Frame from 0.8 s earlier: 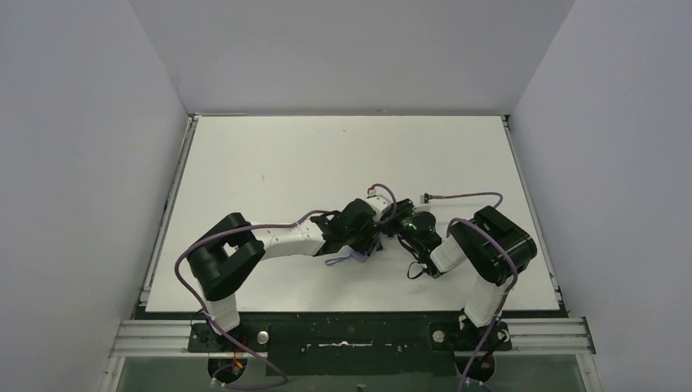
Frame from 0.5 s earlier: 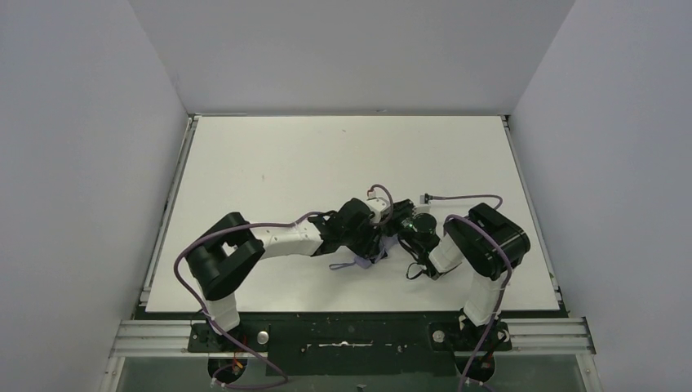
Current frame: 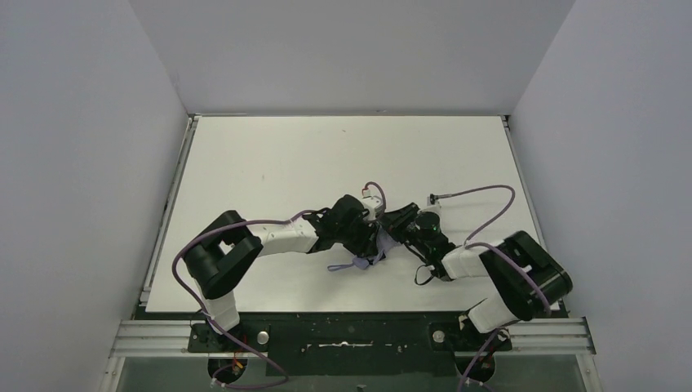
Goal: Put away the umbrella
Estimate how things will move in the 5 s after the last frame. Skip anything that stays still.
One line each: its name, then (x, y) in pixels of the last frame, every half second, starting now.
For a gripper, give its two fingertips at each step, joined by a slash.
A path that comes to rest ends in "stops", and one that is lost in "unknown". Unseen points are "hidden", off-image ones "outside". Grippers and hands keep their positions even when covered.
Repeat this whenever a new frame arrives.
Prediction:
folded lavender umbrella: (377, 246) (379, 244) (379, 245) (378, 244) (378, 244) (367, 246) (363, 244) stops
robot's left gripper: (369, 249)/(375, 253) (369, 249)/(375, 253) (369, 249)/(375, 253) (369, 249)/(375, 253) (368, 249)/(374, 253) (357, 247)/(361, 252) (350, 227)/(360, 248) (318, 238)/(323, 240) (329, 253)/(329, 253) (334, 247)/(334, 247) (293, 213)/(301, 213)
robot's right gripper: (377, 215)/(378, 217) (395, 211)/(395, 212) (384, 221)/(384, 221) (378, 233)/(378, 233) (377, 233)/(377, 233) (408, 222)/(411, 223) (416, 237)/(419, 238) (406, 233)/(409, 233) (391, 236)/(391, 236) (391, 240)/(391, 240) (419, 207)/(427, 207)

